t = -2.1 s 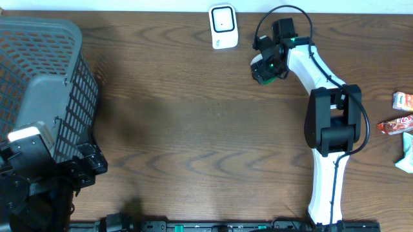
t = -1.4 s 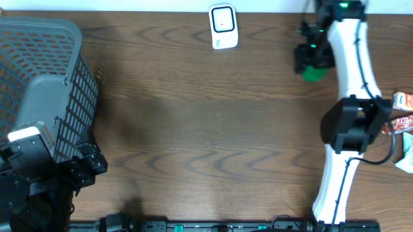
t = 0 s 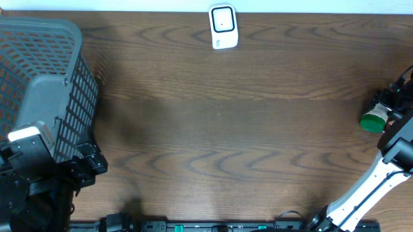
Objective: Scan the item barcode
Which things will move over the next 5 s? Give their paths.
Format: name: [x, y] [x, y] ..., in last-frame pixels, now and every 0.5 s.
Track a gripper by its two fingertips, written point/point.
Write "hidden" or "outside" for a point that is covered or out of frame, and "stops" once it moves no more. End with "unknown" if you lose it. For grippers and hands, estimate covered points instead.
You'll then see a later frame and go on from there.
robot's right gripper: [366, 113]/[391, 129] [381, 72]/[407, 93] [401, 37]/outside [404, 104]/outside outside outside outside outside [340, 133]/[406, 121] [314, 128]/[363, 120] [314, 124]/[354, 123]

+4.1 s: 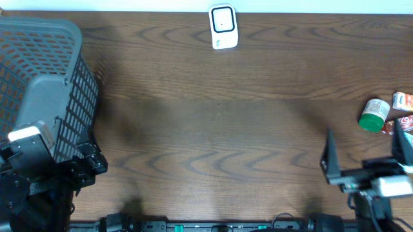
robot's left gripper: [42, 144]/[89, 129] [42, 144]/[89, 129] [42, 144]/[89, 129] [42, 144]/[89, 129] [42, 144]/[89, 129] [48, 154]/[94, 139] [82, 140]/[121, 133] [98, 134]/[132, 128] [97, 138]/[130, 131] stops
robot's right gripper: [331, 127]/[392, 116] [312, 127]/[360, 120] [313, 125]/[351, 125] [308, 130]/[344, 132] stops

